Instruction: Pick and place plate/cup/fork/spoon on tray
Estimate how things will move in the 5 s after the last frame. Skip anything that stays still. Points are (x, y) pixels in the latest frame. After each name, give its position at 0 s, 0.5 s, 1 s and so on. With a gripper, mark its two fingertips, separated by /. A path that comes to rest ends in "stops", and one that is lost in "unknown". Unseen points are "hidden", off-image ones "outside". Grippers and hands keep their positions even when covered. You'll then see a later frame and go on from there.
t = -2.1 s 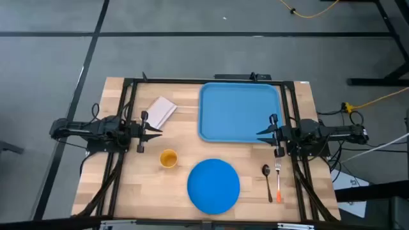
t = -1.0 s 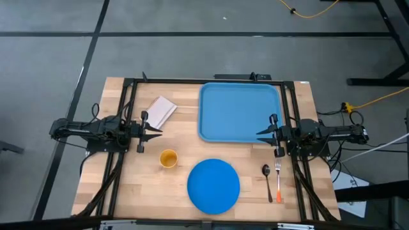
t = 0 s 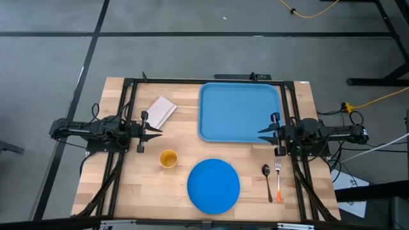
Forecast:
robot's left gripper: (163, 132)/(163, 135) (163, 132)/(163, 135) (163, 132)/(163, 135) (163, 132)/(163, 135) (163, 132)/(163, 135) (160, 128)/(160, 131) (154, 116)/(153, 118) (173, 134)/(171, 137) (192, 144)/(191, 146) (181, 144)/(181, 146) (171, 144)/(172, 146)
robot's right gripper: (259, 137)/(258, 132) (260, 137)/(259, 132) (258, 138)/(257, 134) (258, 138)/(257, 134) (263, 134)/(262, 129) (267, 131)/(266, 127) (267, 131)/(266, 126) (266, 128)/(266, 123) (265, 129)/(264, 125) stops

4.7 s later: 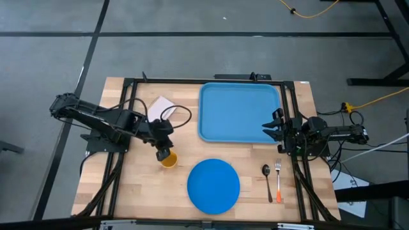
robot's left gripper: (172, 144)/(173, 146) (171, 144)/(172, 146) (174, 139)/(175, 141) (179, 139)/(179, 141) (180, 139)/(180, 141) (183, 139)/(183, 141) (182, 136)/(182, 140) stops

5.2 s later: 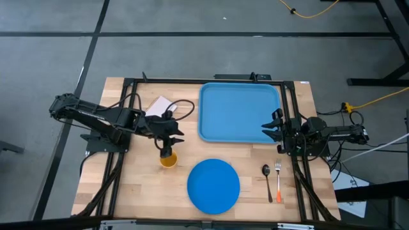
robot's left gripper: (184, 135)/(184, 140) (189, 155)/(188, 159) (186, 166)/(186, 170) (186, 174)/(186, 178) (199, 154)/(195, 160) (191, 132)/(192, 138) (181, 146)/(182, 151) (181, 143)/(182, 148) (173, 148)/(173, 154) (173, 143)/(173, 148) (167, 146)/(167, 151)
robot's right gripper: (263, 131)/(262, 126) (263, 131)/(262, 126) (262, 131)/(261, 127) (262, 131)/(261, 126) (262, 131)/(262, 126) (262, 131)/(261, 127) (262, 131)/(260, 128) (263, 138)/(261, 134) stops

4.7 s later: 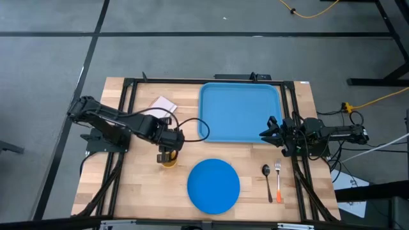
yellow cup: (169, 158) (169, 158) (169, 158) (169, 158) (169, 158) (172, 159) (195, 142) (217, 117) (229, 96) (216, 92) (212, 92)
robot's left gripper: (172, 140)/(172, 146) (169, 149)/(169, 154) (171, 148)/(171, 153) (173, 149)/(173, 154) (175, 150)/(174, 155) (175, 151)/(175, 152) (195, 141)/(195, 141) (216, 90)/(216, 90) (227, 89)/(227, 89) (215, 87)/(215, 87) (209, 88)/(210, 88)

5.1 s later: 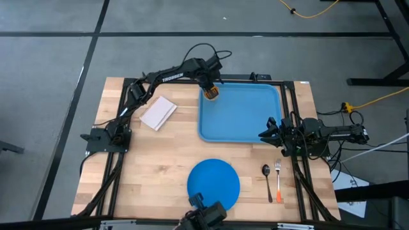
robot's left gripper: (209, 88)/(210, 89) (208, 85)/(208, 87) (208, 85)/(209, 87) (208, 84)/(209, 86) (208, 85)/(210, 87) (209, 80)/(211, 83) (212, 110)/(214, 114) (205, 154)/(205, 158) (197, 161)/(195, 165) (180, 136)/(180, 141) (198, 149)/(199, 152)

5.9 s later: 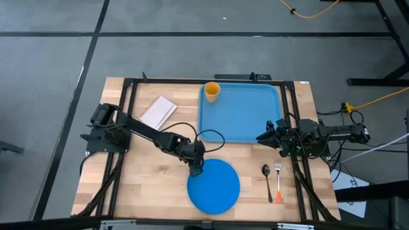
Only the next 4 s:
round blue plate: (213, 187) (214, 187) (215, 187) (215, 189) (218, 190) (229, 177) (237, 145) (249, 109) (246, 114)
robot's left gripper: (199, 160)/(200, 163) (200, 163)/(201, 166) (200, 163)/(201, 166) (200, 167)/(202, 171) (207, 169)/(207, 169) (221, 155)/(221, 155) (229, 126)/(229, 126) (234, 92)/(234, 92) (233, 97)/(233, 98)
robot's right gripper: (258, 142)/(256, 139) (258, 142)/(256, 139) (257, 143)/(256, 140) (257, 143)/(256, 140) (257, 143)/(256, 140) (257, 143)/(256, 140) (282, 145)/(277, 142) (284, 148)/(280, 144) (284, 150)/(279, 147)

